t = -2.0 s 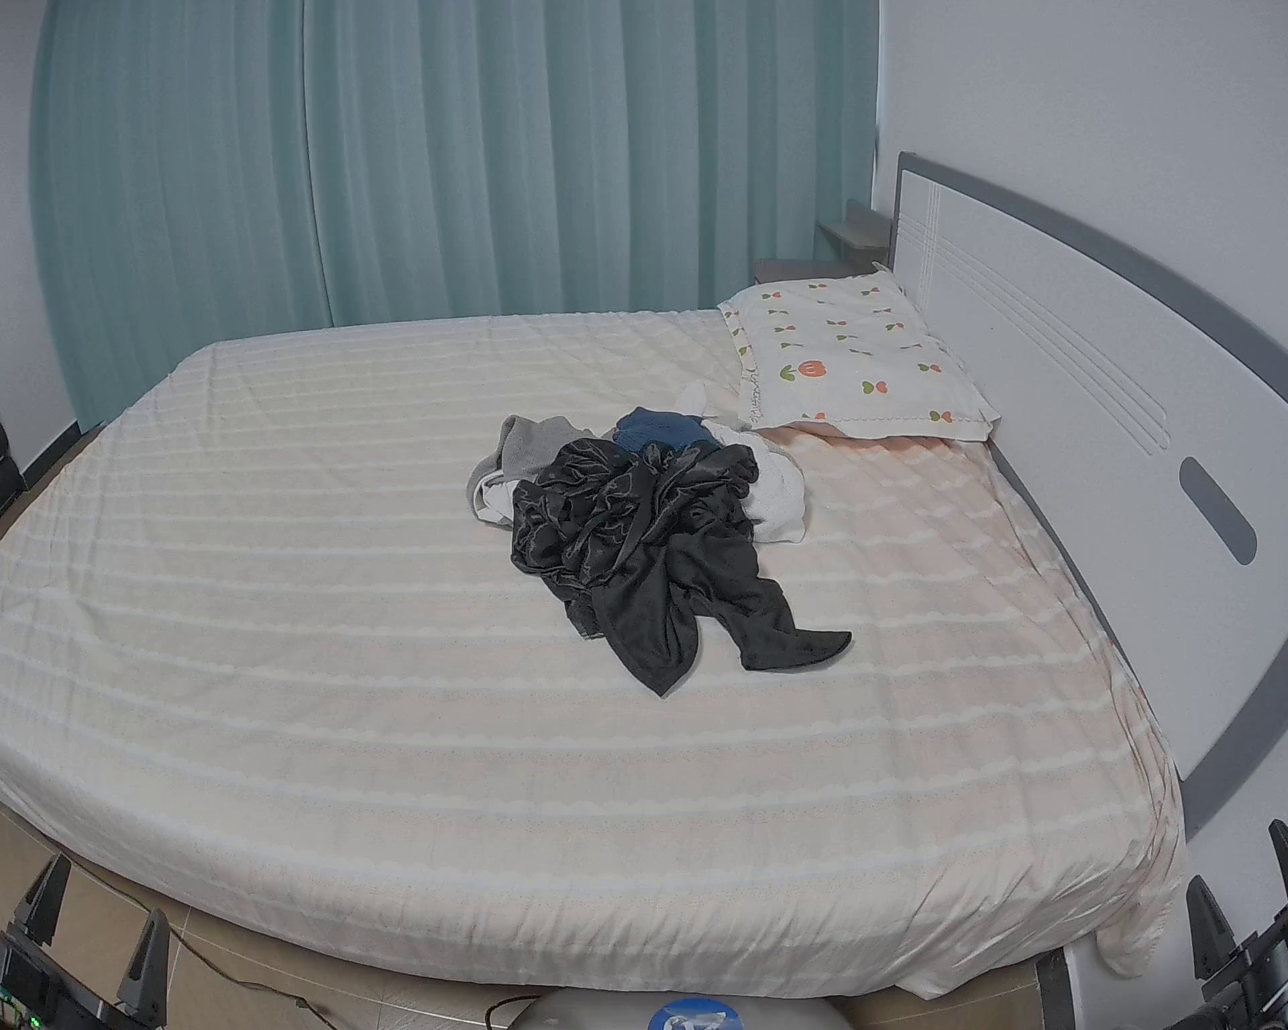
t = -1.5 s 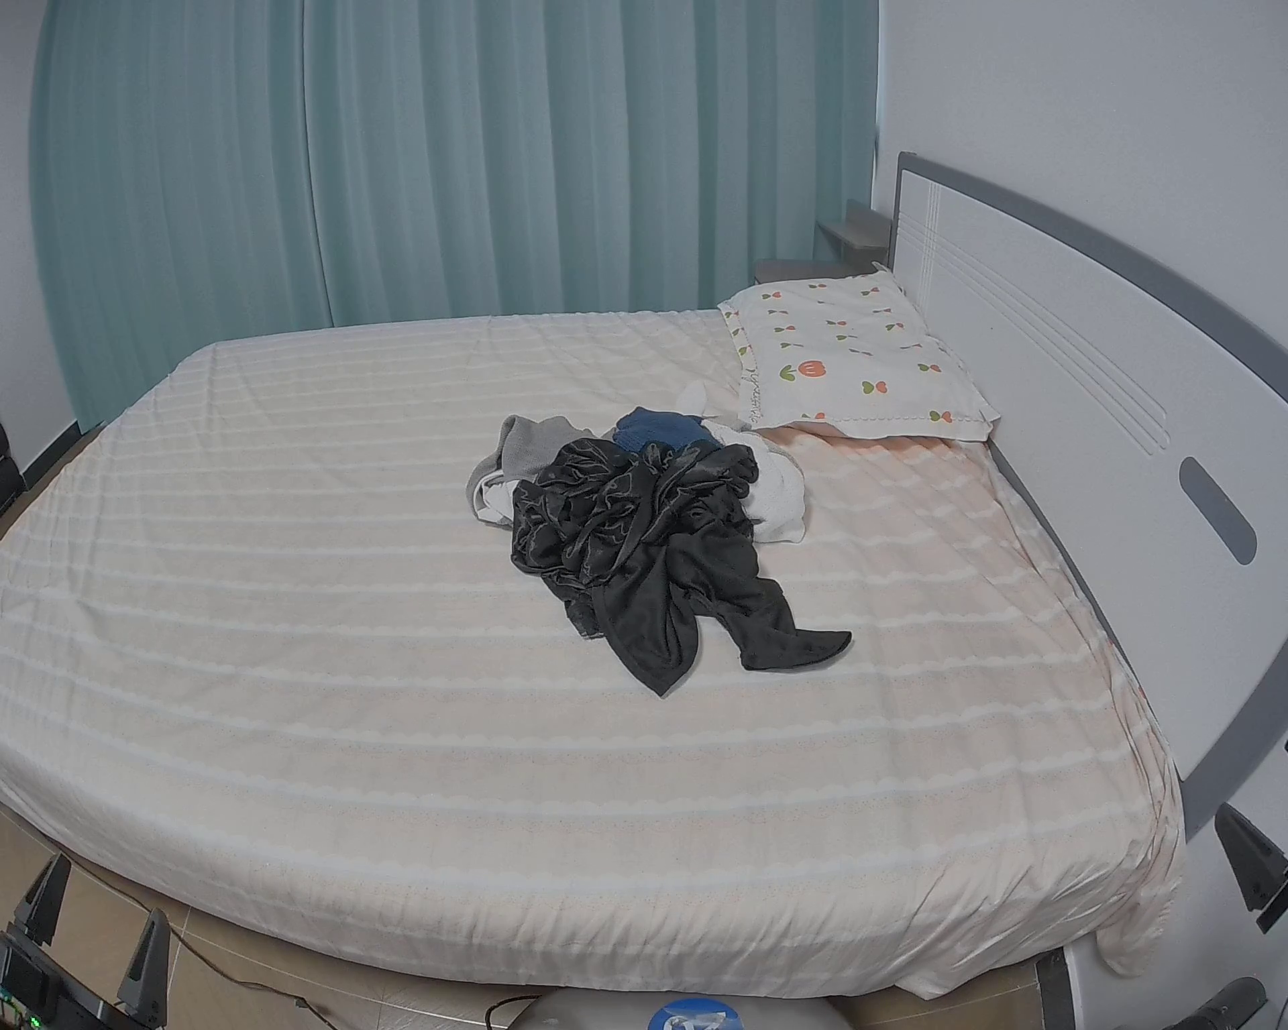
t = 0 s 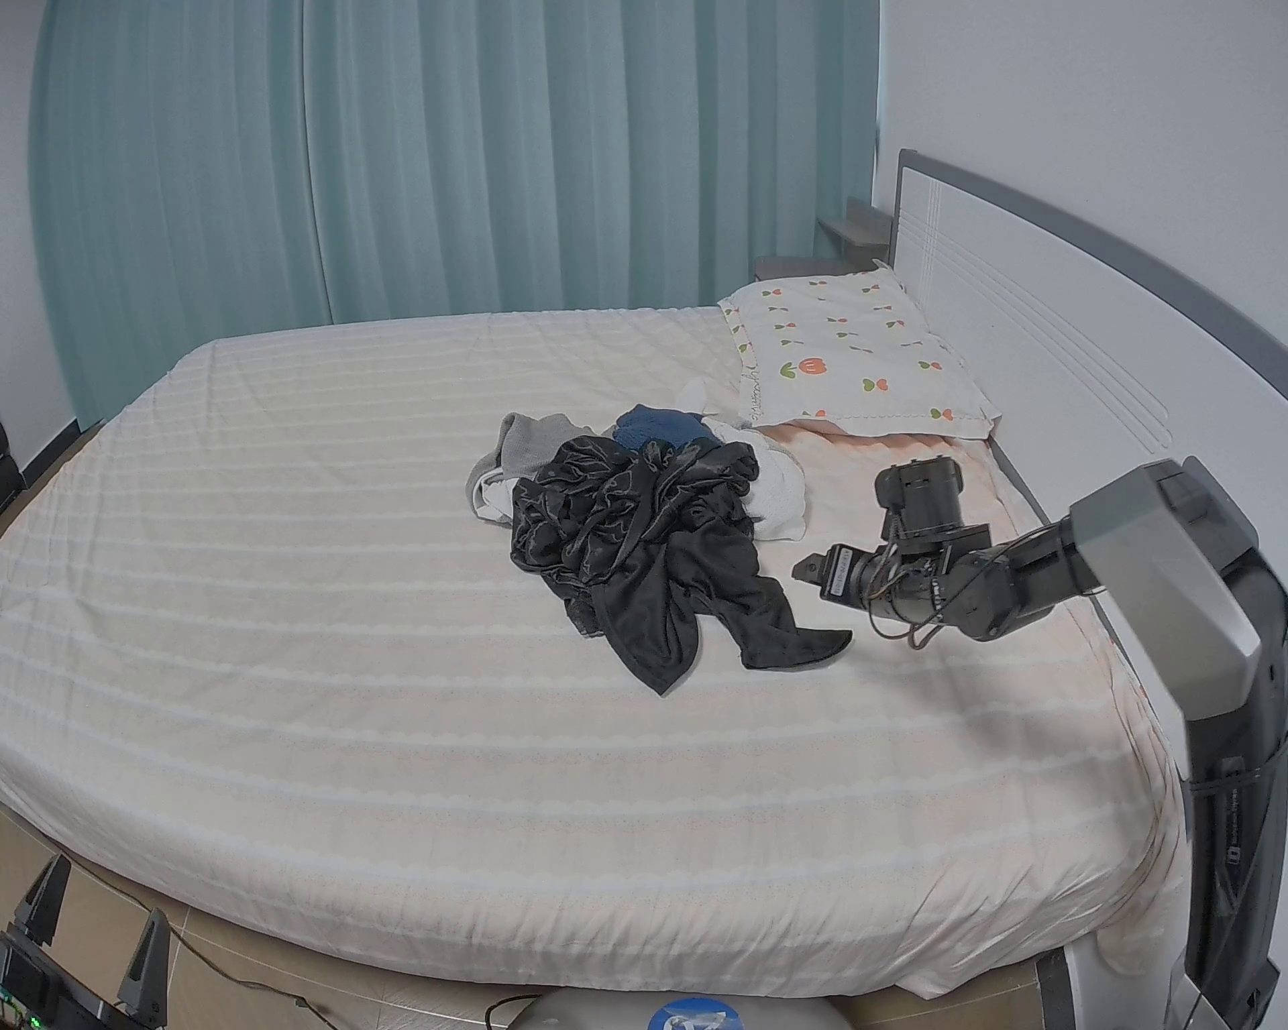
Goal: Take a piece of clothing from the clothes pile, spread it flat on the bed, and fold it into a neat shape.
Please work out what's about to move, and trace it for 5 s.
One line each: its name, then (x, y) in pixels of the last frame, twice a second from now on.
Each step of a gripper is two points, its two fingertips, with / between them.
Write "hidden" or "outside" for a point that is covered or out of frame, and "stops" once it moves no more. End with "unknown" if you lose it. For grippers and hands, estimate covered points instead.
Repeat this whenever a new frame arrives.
black T-shirt: (688, 599) (688, 599) (696, 603) (707, 609) (718, 614) (750, 634) (787, 658) (805, 674) (809, 672) (798, 661) (801, 642)
robot's left gripper: (65, 858)/(158, 912) (65, 859)/(158, 912) (66, 859)/(158, 912) (65, 858)/(158, 912) (39, 770)/(116, 834) (251, 726)/(343, 790) (547, 690)/(668, 723) (646, 660)/(760, 669) (637, 695)/(748, 701) (638, 693)/(751, 699) (656, 683)/(765, 681)
robot's right gripper: (792, 570)/(868, 596) (767, 616)/(838, 642) (796, 630)/(804, 632) (808, 659)/(815, 662) (847, 632)/(855, 635) (892, 576)/(899, 579) (943, 589)/(948, 591) (947, 599)/(950, 600) (945, 520)/(949, 524) (905, 499)/(910, 503) (913, 437)/(916, 442)

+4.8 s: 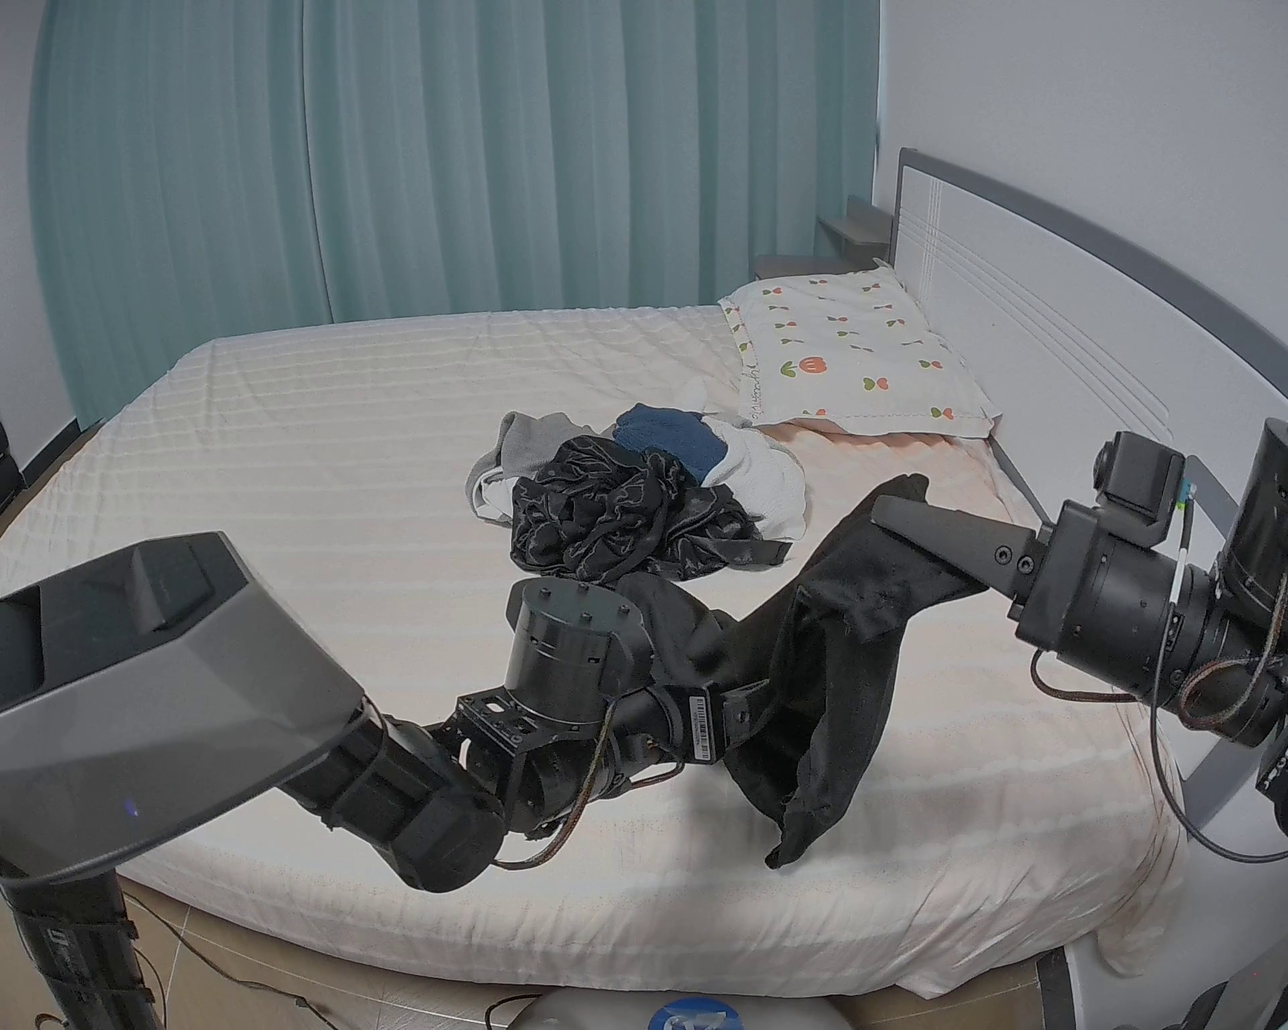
black T-shirt: (793, 656) (816, 616) (821, 629) (809, 645) (805, 610) (826, 585) (829, 634) (781, 640) (750, 658) (719, 676) (709, 670)
robot's left gripper: (656, 682)/(766, 682) (637, 694)/(742, 687) (621, 744)/(725, 743) (628, 777)/(739, 787) (649, 746)/(758, 749) (590, 704)/(684, 688) (611, 683)/(617, 681) (548, 598)/(553, 594) (496, 604)/(500, 599) (512, 656)/(516, 651) (500, 629)/(503, 624)
robot's right gripper: (894, 483)/(898, 487) (948, 365)/(950, 373) (947, 412)/(951, 418) (909, 418)/(914, 424) (897, 371)/(901, 378) (995, 268)/(996, 278) (951, 367)/(953, 376) (911, 357)/(915, 365) (902, 435)/(907, 442) (878, 543)/(883, 549) (882, 543)/(886, 549)

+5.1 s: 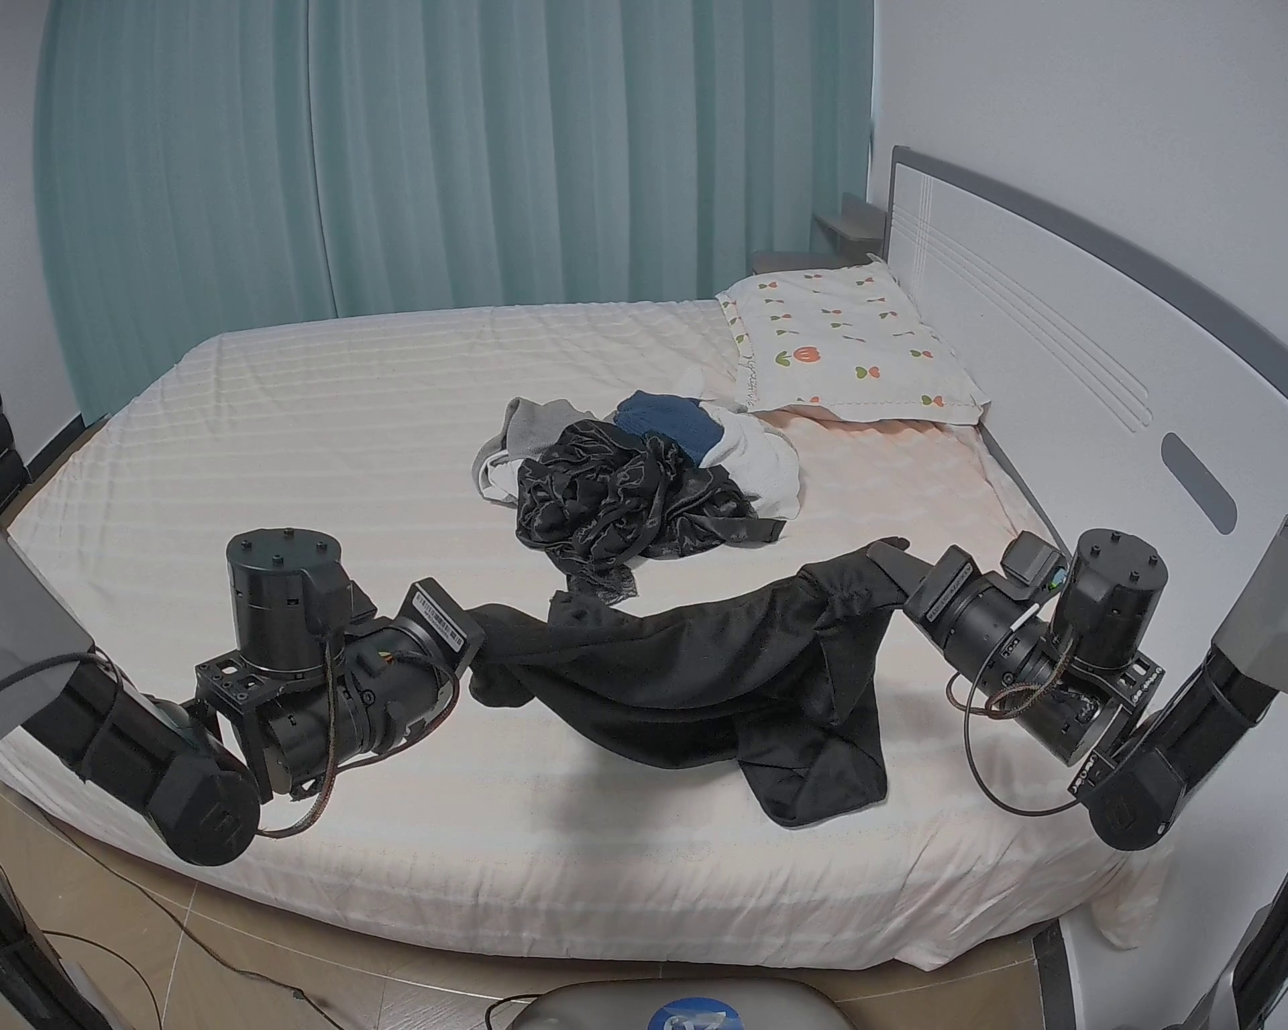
black T-shirt: (708, 668) (717, 658) (720, 642) (716, 631) (715, 618) (714, 614) (718, 655) (744, 665) (776, 604) (772, 540) (728, 607)
robot's left gripper: (493, 617)/(497, 612) (467, 583)/(470, 576) (439, 553)/(442, 547) (424, 541)/(427, 534) (412, 540)/(416, 533) (409, 544)/(412, 538) (426, 581)/(429, 575) (458, 624)/(463, 618) (431, 487)/(435, 479) (447, 406)/(452, 399) (508, 478)/(511, 473)
robot's right gripper: (878, 537)/(883, 543) (862, 493)/(869, 498) (857, 463)/(864, 467) (847, 418)/(855, 423) (813, 390)/(820, 395) (813, 379)/(821, 384) (842, 454)/(849, 458) (929, 470)/(936, 475) (1126, 209)/(1127, 221) (1016, 149)/(1022, 159) (905, 285)/(911, 291)

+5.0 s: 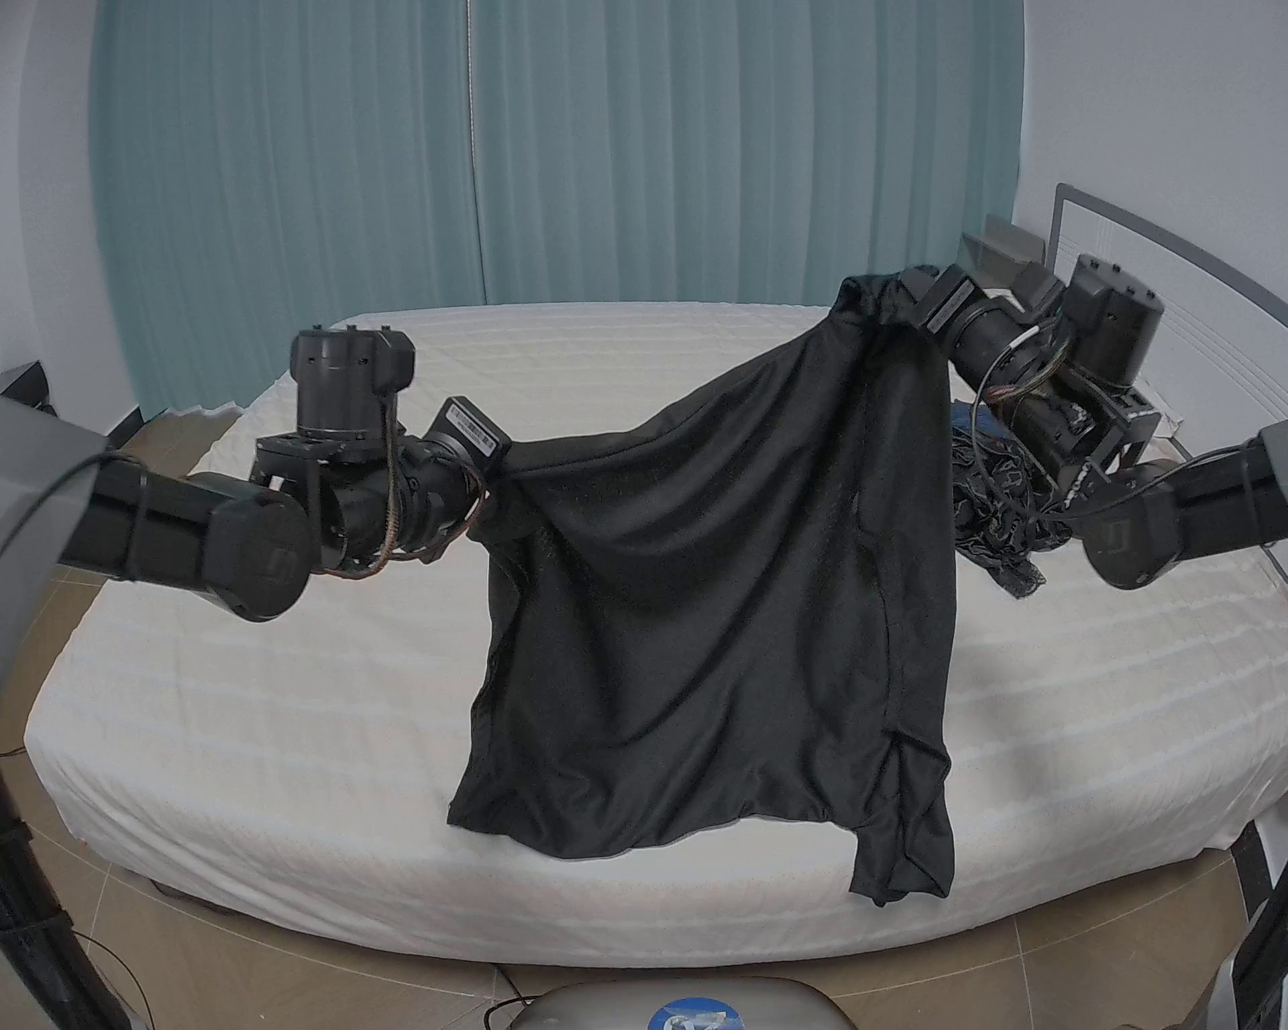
black T-shirt: (728, 607) (721, 678) (717, 710) (717, 714) (717, 715) (717, 718) (717, 720) (717, 720) (726, 720) stops
robot's left gripper: (508, 478)/(511, 473) (533, 530)/(536, 526) (511, 561)/(559, 493) (473, 591)/(525, 531) (452, 576)/(505, 514) (440, 605)/(493, 539) (428, 644)/(478, 576) (429, 699)/(476, 624) (434, 725)/(483, 651) (434, 759)/(485, 690) (436, 772)/(488, 704)
robot's right gripper: (905, 285)/(911, 291) (869, 398)/(876, 402) (833, 435)/(899, 470) (865, 545)/(931, 573) (869, 602)/(938, 623) (840, 596)/(912, 614) (806, 588)/(880, 602) (830, 601)/(836, 602) (919, 558)/(923, 558) (945, 563)/(986, 582) (916, 634)/(981, 657)

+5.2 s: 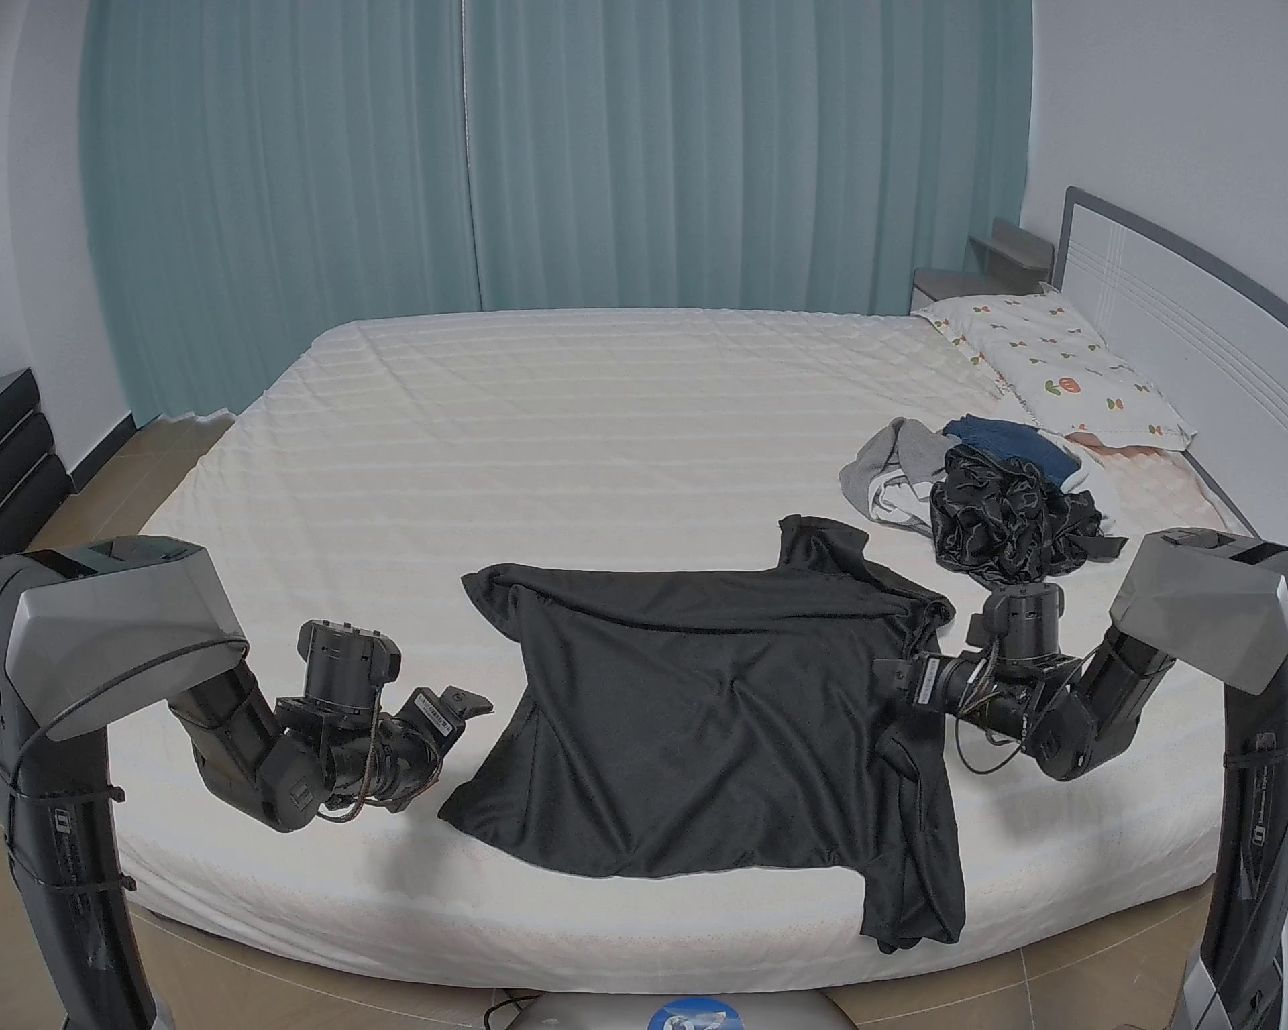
black T-shirt: (732, 720) (732, 720) (735, 720) (759, 724) (759, 724) (759, 724) (754, 725) (749, 726) (744, 729) (738, 736) (736, 754)
robot's left gripper: (437, 774)/(490, 706) (437, 774)/(490, 706) (437, 775)/(490, 707) (425, 791)/(486, 732) (442, 799)/(509, 743) (467, 795)/(499, 777) (434, 840)/(439, 838) (409, 842)/(414, 840) (405, 847)/(410, 845) (383, 890)/(388, 890) (389, 903)/(396, 903)
robot's right gripper: (879, 661)/(952, 671) (891, 725)/(923, 720) (968, 714)/(972, 713) (1034, 705)/(1049, 706) (1021, 689)/(1073, 720) (1006, 752)/(1054, 785) (997, 804)/(1050, 826) (973, 832)/(1028, 850) (999, 841)/(1005, 842) (1035, 838)/(1038, 838) (1046, 844)/(1050, 844)

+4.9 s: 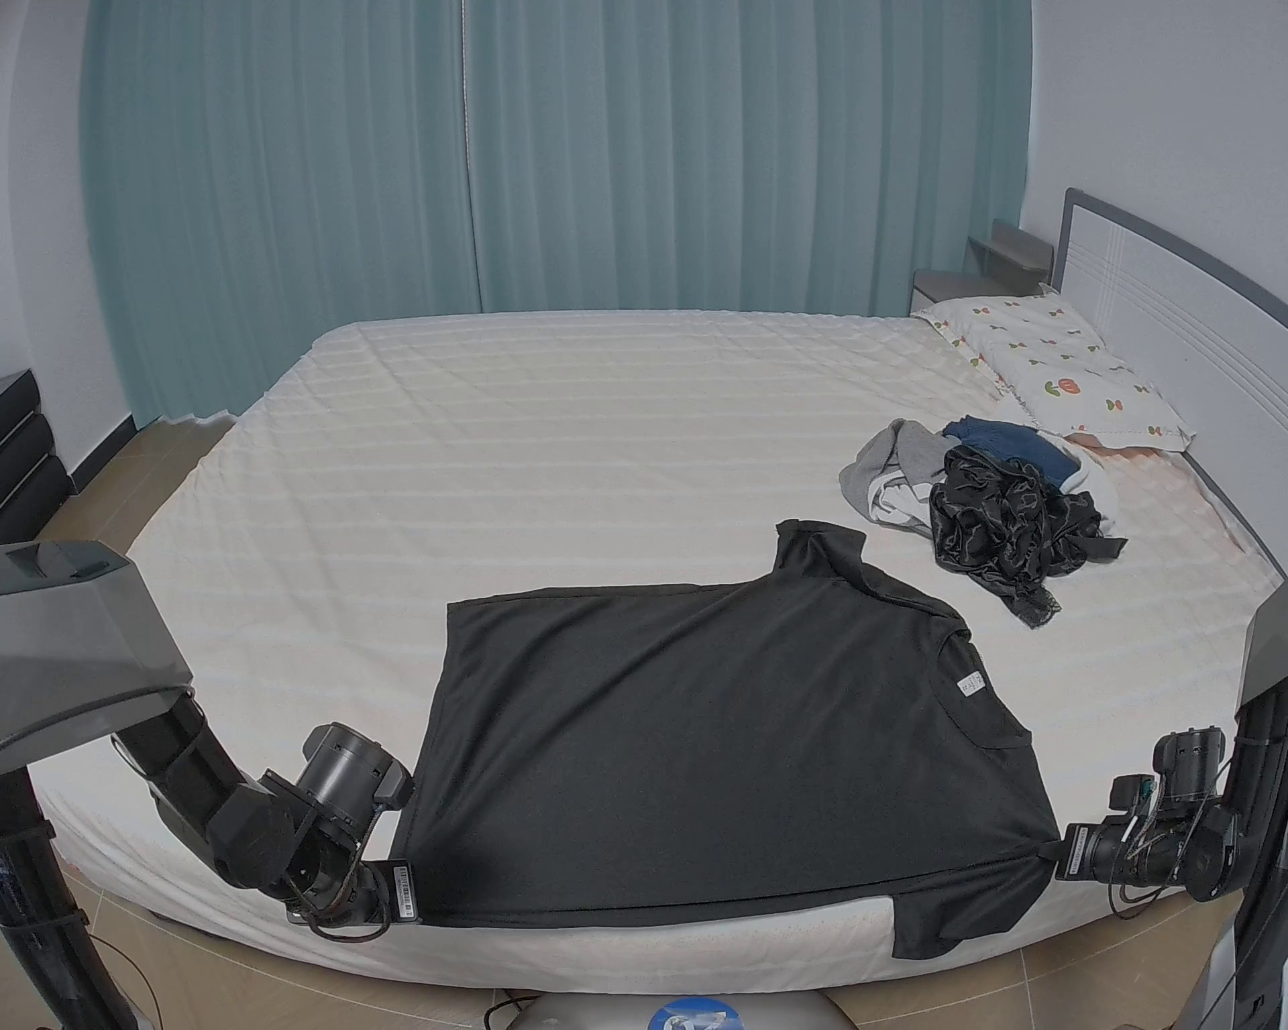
black T-shirt: (737, 752) (732, 758) (732, 758) (696, 760) (686, 765) (682, 766) (682, 766) (682, 766) (679, 765) stops
robot's left gripper: (383, 906)/(389, 906) (358, 889)/(456, 876) (388, 871)/(484, 841) (396, 873)/(492, 843) (379, 777)/(463, 729) (396, 644)/(460, 589) (393, 604)/(441, 549) (398, 629)/(450, 579) (408, 599)/(411, 596) (381, 578)/(384, 575) (362, 585)/(382, 564)
robot's right gripper: (1047, 844)/(1050, 844) (1026, 793)/(1083, 806) (1033, 755)/(1086, 777) (1025, 765)/(1078, 787) (1015, 773)/(1069, 794) (1000, 777)/(1052, 802) (990, 782)/(1043, 806) stops

